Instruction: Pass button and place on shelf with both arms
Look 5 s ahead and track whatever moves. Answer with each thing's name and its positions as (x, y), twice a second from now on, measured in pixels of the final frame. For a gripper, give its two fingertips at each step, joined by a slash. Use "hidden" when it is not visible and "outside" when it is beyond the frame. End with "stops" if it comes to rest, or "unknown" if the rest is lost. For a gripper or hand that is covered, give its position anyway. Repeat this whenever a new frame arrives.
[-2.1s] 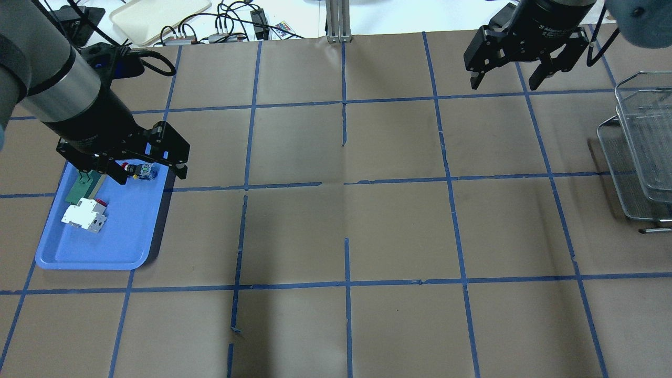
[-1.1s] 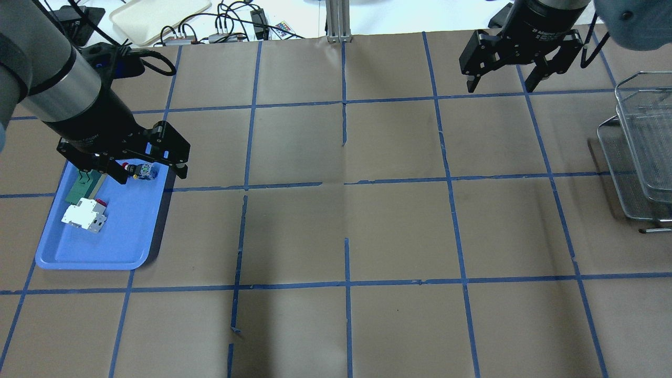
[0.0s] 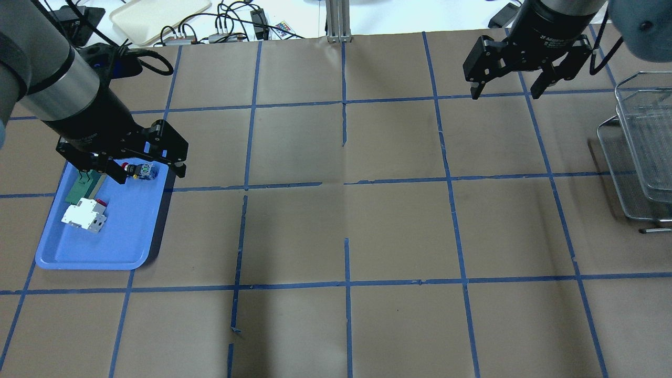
robot's left gripper: (128, 179)/(182, 173) (112, 170)/(165, 159) (64, 166)/(110, 135) (59, 177)/(80, 135) (75, 175)/(86, 138) (94, 177)/(103, 142) (107, 183)/(115, 150) (114, 189)/(122, 157) (122, 191)/(129, 159) (126, 190)/(132, 165) (129, 184)/(132, 171)
robot's right gripper: (476, 94)/(532, 94) (476, 95)/(531, 94) (477, 94)/(533, 94) (488, 97)/(546, 95) (490, 99)/(549, 97) (490, 100)/(549, 97) (490, 101)/(549, 98) (488, 101)/(547, 99) (488, 103)/(546, 100) stops

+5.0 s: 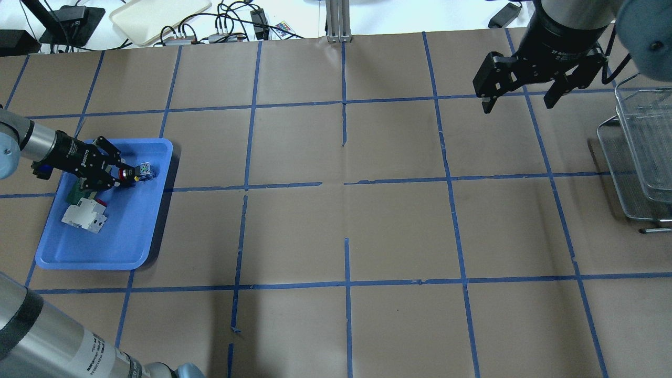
red-capped push button: (135, 173) (137, 166) (158, 146) (215, 136) (272, 126) (312, 119) (336, 116) (346, 117) (354, 119) (357, 117) (360, 116)
robot's left gripper: (129, 184)/(132, 171) (126, 180)/(129, 166) (149, 158)/(154, 143) (205, 141)/(212, 125) (260, 139)/(267, 122) (305, 134)/(309, 117) (327, 132)/(330, 114) (336, 134)/(339, 117) (342, 136)/(345, 118) (348, 135)/(350, 116) (350, 134)/(352, 115)
robot's right gripper: (488, 108)/(545, 104) (488, 107)/(545, 101) (489, 107)/(545, 101) (490, 107)/(545, 96) (492, 108)/(542, 87) (497, 116)/(532, 81) (500, 146)/(511, 102) (476, 152)/(474, 106) (428, 145)/(423, 100) (405, 138)/(398, 95) (379, 139)/(374, 96)

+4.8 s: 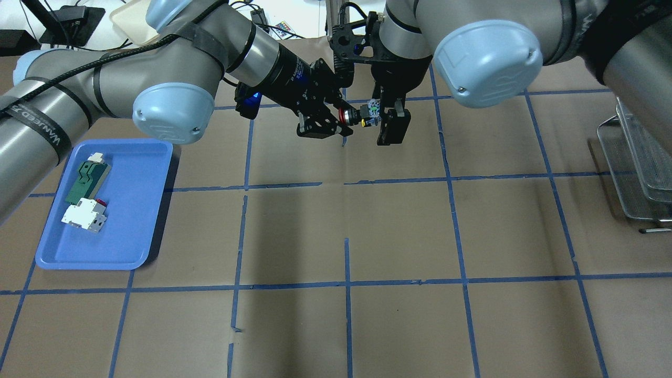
red-capped push button: (360, 116) (360, 116) (360, 116) (360, 115) (360, 115) (359, 114) (359, 114) (374, 108) (474, 84) hidden hidden
robot's left gripper: (350, 134)/(352, 115) (350, 134)/(352, 115) (350, 133)/(352, 114) (349, 133)/(351, 115) (349, 133)/(351, 114) (349, 131)/(351, 112) (343, 133)/(347, 98) (300, 133)/(310, 89) (196, 130)/(232, 99) (153, 133)/(205, 120) (122, 150)/(177, 142)
robot's right gripper: (384, 142)/(379, 100) (375, 131)/(371, 87) (377, 135)/(373, 92) (377, 138)/(373, 97) (375, 131)/(373, 108) (375, 128)/(373, 109) (374, 127)/(372, 108) (387, 120)/(385, 101) (486, 92)/(487, 74) (623, 100)/(623, 82) outside

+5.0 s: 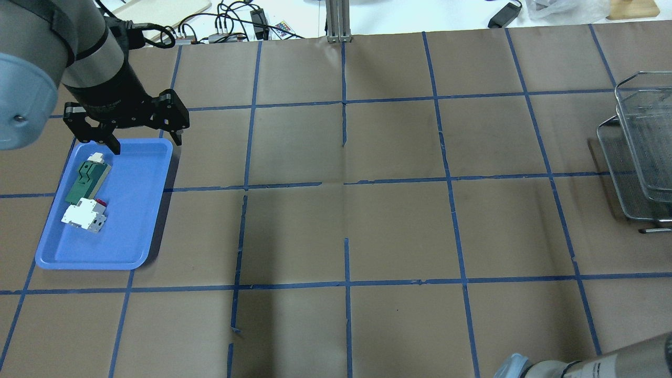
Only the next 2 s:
robot's left gripper: (122, 149)/(178, 141) (124, 156)/(179, 152) (120, 161)/(175, 161) stops
robot's right gripper: outside outside outside (638, 117)/(647, 80) (485, 118)/(520, 88)

